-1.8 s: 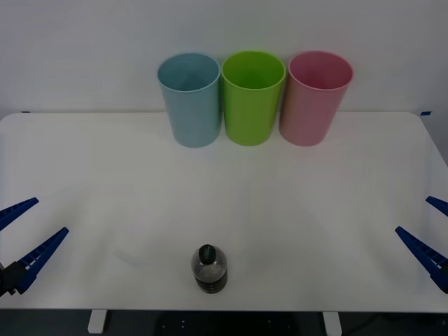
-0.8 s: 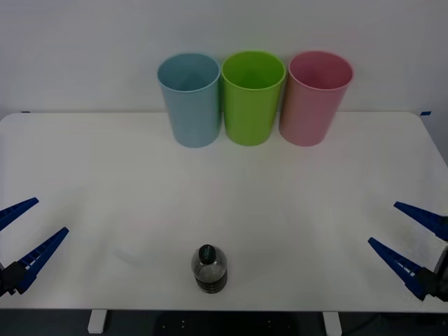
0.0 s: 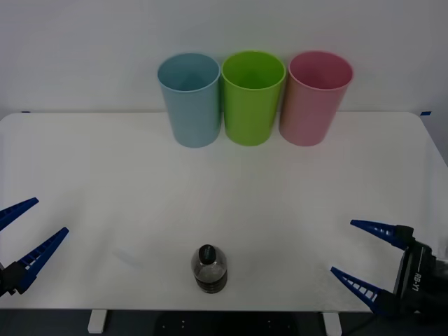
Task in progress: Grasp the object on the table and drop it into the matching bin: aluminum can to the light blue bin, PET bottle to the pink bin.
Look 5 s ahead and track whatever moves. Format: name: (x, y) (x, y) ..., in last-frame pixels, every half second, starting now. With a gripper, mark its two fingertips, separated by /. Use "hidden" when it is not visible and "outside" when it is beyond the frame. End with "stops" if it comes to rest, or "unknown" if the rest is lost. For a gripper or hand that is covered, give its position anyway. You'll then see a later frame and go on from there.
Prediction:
PET bottle with black cap: (209, 269) (209, 269) (209, 269) (209, 269) (209, 269) (209, 269) (209, 269) (210, 268) (211, 266) (215, 253) (229, 227)
robot's right gripper: (336, 268)/(353, 224) (298, 281)/(313, 234) (271, 286)/(285, 237) (250, 292)/(262, 243) (226, 293)/(238, 244) (209, 293)/(222, 245) (196, 293)/(211, 245) (196, 288)/(209, 247) (200, 270)/(203, 262) (202, 260)/(206, 251) (215, 231)/(219, 224)

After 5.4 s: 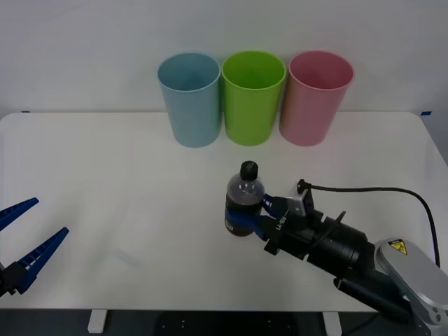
PET bottle with black cap: (244, 200) (288, 151) (331, 102) (365, 56) (369, 25) (357, 16) (347, 17) (337, 20) (335, 20) hidden hidden
robot's right gripper: (232, 201)/(237, 195) (270, 154)/(276, 150) (316, 104)/(322, 101) (348, 53)/(354, 51) (352, 20)/(359, 19) (344, 16)/(350, 14) (333, 15)/(340, 14) (325, 22)/(332, 21) (318, 23)/(338, 19) (308, 23)/(347, 15) (315, 27)/(354, 17)

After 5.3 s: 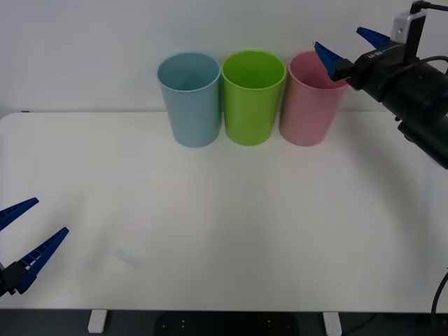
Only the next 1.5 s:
robot's right gripper: (319, 44)/(357, 31) (327, 81)/(364, 64) (344, 125)/(377, 103) (357, 167)/(386, 135)

